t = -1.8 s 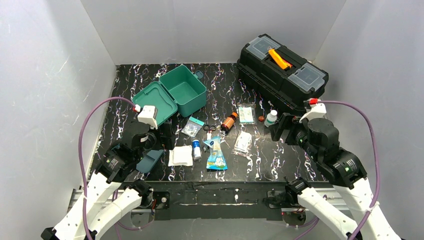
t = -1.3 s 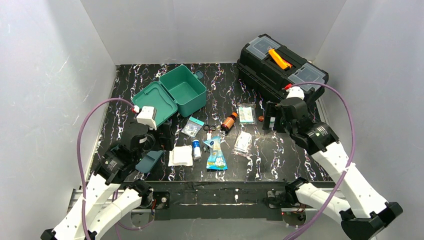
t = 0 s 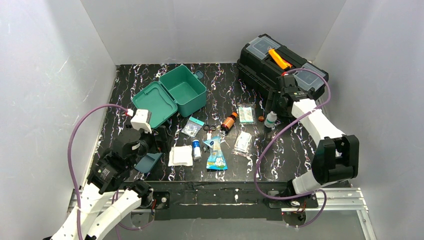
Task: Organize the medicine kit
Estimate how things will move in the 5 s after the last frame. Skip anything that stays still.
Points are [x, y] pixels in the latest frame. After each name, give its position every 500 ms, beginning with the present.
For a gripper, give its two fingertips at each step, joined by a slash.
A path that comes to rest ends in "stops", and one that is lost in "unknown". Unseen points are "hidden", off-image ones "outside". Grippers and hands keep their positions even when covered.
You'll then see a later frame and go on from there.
white bottle with green label: [271, 119] [270, 120] [270, 120] [268, 120] [257, 118] [233, 135] [209, 153] [198, 162] [194, 161] [193, 161] [193, 157]
robot's left gripper: [153, 132]/[173, 136] [153, 132]/[173, 136] [153, 132]/[173, 136] [154, 132]/[174, 137] [164, 133]/[182, 141] [178, 138]/[191, 151] [188, 147]/[194, 164] [191, 152]/[194, 169] [192, 157]/[193, 170] [193, 161]/[193, 167] [192, 151]/[194, 156]
robot's right gripper: [268, 110]/[282, 114] [268, 112]/[280, 114] [270, 113]/[276, 114] [270, 112]/[275, 114] [258, 113]/[263, 114] [235, 133]/[238, 132] [214, 144]/[215, 143] [202, 151]/[203, 149] [198, 150]/[200, 148] [197, 149]/[198, 146] [206, 145]/[212, 138]

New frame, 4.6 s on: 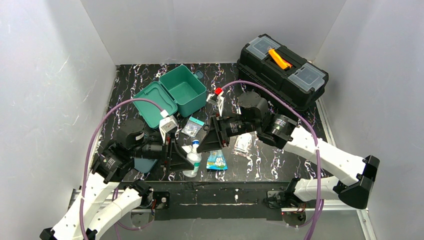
white bottle with green label: [193, 161] [193, 156] [191, 135] hidden [185, 97] [187, 98] [192, 108] [195, 115] hidden hidden [195, 121]
green medicine box with hinged lid: [170, 95] [170, 95] [170, 95] [170, 95] [170, 95] [170, 95] [179, 102] [186, 108] stops
small clear bag with teal header: [193, 127] [193, 127] [193, 127] [193, 127] [193, 127] [193, 127] [192, 134] [189, 142] [185, 145] stops
blue and white bandage roll: [196, 149] hidden [196, 149] [196, 149] [196, 149] [196, 149] [196, 151] [197, 157] stops
white gauze packet: [181, 156] [181, 156] [181, 156] [181, 156] [181, 156] [181, 156] [181, 156] [178, 161] stops
robot's left gripper: [193, 161]/[193, 167] [193, 156]/[194, 161] [187, 129]/[192, 133] [190, 98]/[196, 103] [184, 89]/[189, 93] [190, 91]/[195, 96] [197, 108]/[201, 112] [202, 123]/[205, 128] [202, 123]/[206, 127] [202, 116]/[210, 124] [194, 99]/[208, 111]
robot's right gripper: [197, 149]/[198, 147] [200, 147]/[204, 142] [223, 143]/[232, 135] [235, 152]/[246, 144] [237, 157]/[247, 148] [237, 161]/[247, 152] [239, 163]/[249, 155] [244, 165]/[255, 158] [244, 165]/[256, 158] [245, 159]/[260, 152] [244, 151]/[263, 147]

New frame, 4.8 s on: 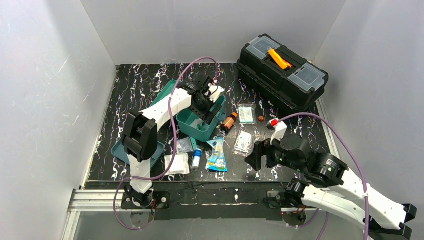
brown medicine bottle: [229, 122] [229, 122] [229, 122] [229, 122] [229, 122] [229, 122] [230, 121] [233, 115] [219, 103] [203, 100] [198, 106]
robot's left gripper: [202, 114]/[210, 122] [192, 96]/[207, 108] [180, 105]/[197, 116] [165, 130]/[183, 141] [170, 145]/[184, 155] [173, 147]/[186, 158] [172, 147]/[186, 158] [172, 147]/[186, 158] [171, 147]/[184, 158] [167, 146]/[181, 158] [165, 146]/[179, 158]
robot's right gripper: [245, 158]/[261, 152] [243, 148]/[262, 145] [238, 129]/[255, 134] [233, 122]/[246, 131] [227, 119]/[239, 129] [227, 120]/[237, 129] [226, 121]/[232, 127] [230, 122]/[235, 127] [228, 113]/[234, 118] [204, 100]/[211, 104] [194, 105]/[201, 109]

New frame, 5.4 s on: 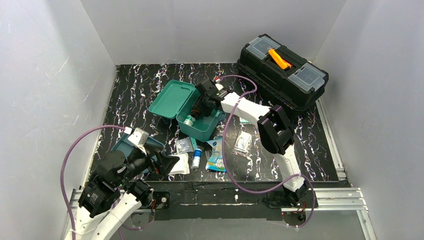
blue cotton swab packet: [216, 155] [216, 155] [216, 155] [216, 155] [216, 155] [216, 155] [217, 154] [223, 147] [224, 134] [210, 117] [203, 110]
robot's right gripper: [194, 108]/[200, 113] [192, 105]/[201, 112] [196, 93]/[208, 99] [217, 121]/[229, 124] [219, 145]/[232, 147] [215, 149]/[229, 151] [215, 151]/[225, 153] [221, 149]/[221, 149] [228, 144]/[228, 144] [222, 122]/[222, 122] [208, 110]/[208, 110]

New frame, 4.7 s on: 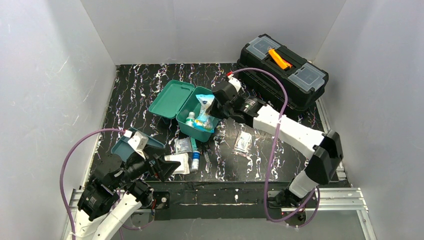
blue cotton swab packet: [204, 113] [202, 108] [198, 113] [196, 117] stops
robot's right gripper: [208, 110]/[209, 110] [207, 104]/[207, 104] [202, 107]/[208, 112] [201, 96]/[211, 102] [223, 114]/[236, 117] [244, 139]/[259, 142] [244, 141]/[259, 147] [240, 138]/[253, 144] [243, 138]/[247, 139] [246, 140]/[246, 140] [248, 126]/[248, 126]

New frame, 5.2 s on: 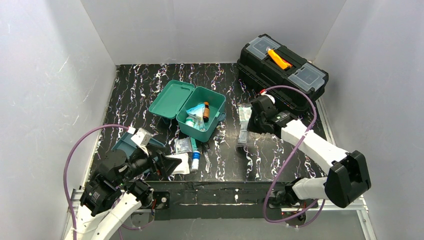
clear bag of white sachets: [243, 134] [236, 113] [221, 107] [210, 108] [212, 116] [213, 118] stops
robot's right gripper: [248, 128]/[248, 128] [241, 109]/[241, 109] [222, 100]/[222, 100] [211, 99]/[211, 99] [209, 102]/[216, 105] [220, 96]/[231, 100] [237, 104]/[251, 108] [242, 110]/[256, 114] [242, 112]/[255, 116] [244, 115]/[253, 116] [247, 125]/[247, 125]

